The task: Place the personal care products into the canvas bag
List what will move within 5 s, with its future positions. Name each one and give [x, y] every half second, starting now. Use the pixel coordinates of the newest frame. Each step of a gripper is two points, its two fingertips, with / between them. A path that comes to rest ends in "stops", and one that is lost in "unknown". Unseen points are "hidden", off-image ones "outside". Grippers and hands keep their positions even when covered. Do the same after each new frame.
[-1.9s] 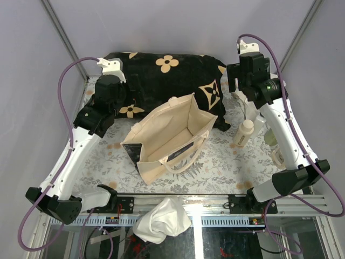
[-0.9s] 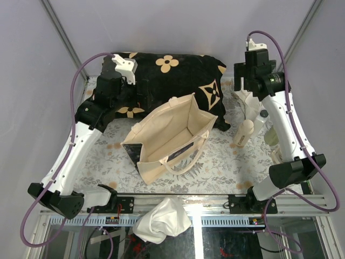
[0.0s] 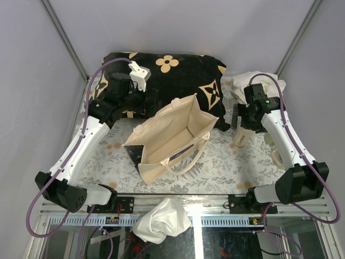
cream round bottle: [243, 133] [243, 133] [243, 133] [243, 133] [243, 133] [242, 132] [244, 119] [243, 95] [224, 84] [196, 94] [180, 113]
robot's left gripper: [141, 100]/[159, 108] [140, 90]/[159, 98] [139, 87]/[159, 96] [140, 88]/[160, 96] [151, 95]/[167, 107] [150, 109]/[166, 120] [158, 116]/[159, 117] [159, 112]/[161, 113] [161, 110]/[162, 111] stops
robot's right gripper: [235, 129]/[256, 132] [235, 129]/[255, 130] [235, 130]/[254, 131] [236, 130]/[253, 130] [236, 130]/[253, 129] [236, 129]/[252, 129] [236, 117]/[252, 117] [241, 81]/[259, 80] [223, 78]/[238, 74] [195, 89]/[205, 83] [175, 108]/[184, 102]

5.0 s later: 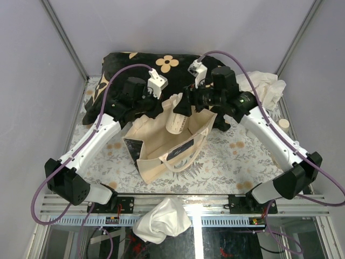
cream round bottle: [178, 114] [185, 129] [186, 133] stops
white bottle with dark cap: [258, 124] [258, 124] [258, 124] [258, 124] [258, 124] [258, 124] [258, 124] [258, 124] [258, 123] [252, 110] [236, 66]
robot's left gripper: [162, 109]/[164, 110] [163, 106]/[164, 106] [163, 105]/[164, 106] [163, 106]/[164, 106] [163, 105]/[164, 106] [163, 106]/[164, 106] [161, 108]/[162, 108] [160, 107]/[160, 108] [157, 106]/[158, 107] stops
robot's right gripper: [174, 110]/[183, 103] [180, 130]/[191, 121] [182, 128]/[194, 119] [180, 122]/[194, 110] [191, 91]/[211, 83] [238, 81]/[260, 85] [256, 102]/[275, 109] [251, 121]/[264, 125] [254, 120]/[265, 123] [246, 107]/[257, 107] [237, 66]/[250, 63]

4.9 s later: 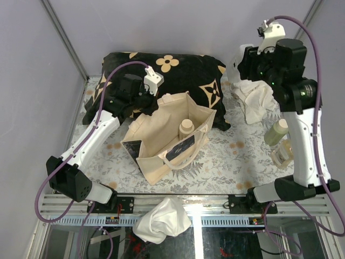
white bottle with dark cap: [240, 63] [210, 82] [186, 103] [177, 122] [177, 128] [176, 131] stops
robot's right gripper: [239, 66]/[251, 63] [212, 79]/[219, 74] [190, 96]/[196, 91] [174, 118]/[180, 114] [174, 123]/[181, 118] [174, 129]/[180, 123] [170, 116]/[184, 103] [202, 83]/[224, 79] [268, 97]/[288, 105] [275, 117]/[295, 127] [273, 119]/[292, 128]

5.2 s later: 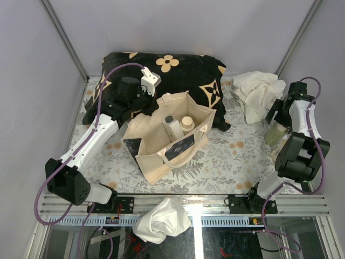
green bottle with cream cap: [276, 133] [276, 133] [276, 133] [276, 127] [269, 104] [251, 64] [208, 70] [175, 103] [165, 129] [162, 139] [162, 143]
robot's right gripper: [270, 124]/[288, 132] [268, 127]/[286, 135] [271, 128]/[285, 134] [270, 127]/[284, 134] [268, 95]/[283, 101] [246, 61]/[260, 63] [204, 70]/[212, 67] [174, 102]/[182, 98] [161, 129]/[172, 123] [158, 140]/[170, 133] [158, 144]/[169, 137]

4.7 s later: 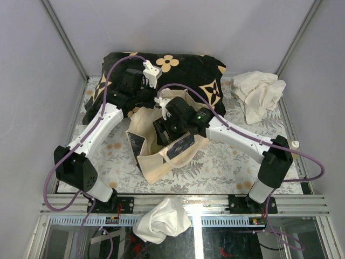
clear bottle of amber liquid: [284, 154] [284, 154] [284, 154] [284, 154] [284, 154] [284, 154] [284, 154] [284, 154] [284, 152] [282, 148] [279, 143]
robot's right gripper: [158, 143]/[170, 135] [158, 145]/[170, 136] [154, 142]/[168, 131] [184, 117]/[204, 110] [228, 92]/[251, 93] [276, 94]/[297, 102] [285, 126]/[305, 137] [282, 139]/[301, 151] [281, 142]/[299, 153] [283, 137]/[293, 144] [276, 135]/[286, 142]

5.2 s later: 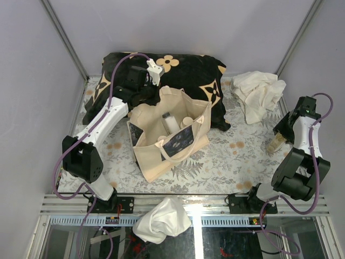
clear bottle of amber liquid: [278, 141] [277, 141] [260, 120] [224, 93] [197, 84] [183, 106] [175, 121] [171, 126] [171, 127] [169, 126] [167, 125]
robot's right gripper: [276, 135]/[286, 142] [274, 135]/[285, 141] [268, 105]/[280, 111] [234, 68]/[245, 70] [188, 80]/[197, 77] [177, 103]/[186, 100] [169, 122]/[177, 117] [165, 121]/[177, 114] [166, 122]/[181, 114] [166, 115]/[173, 110] [165, 115]/[173, 110]

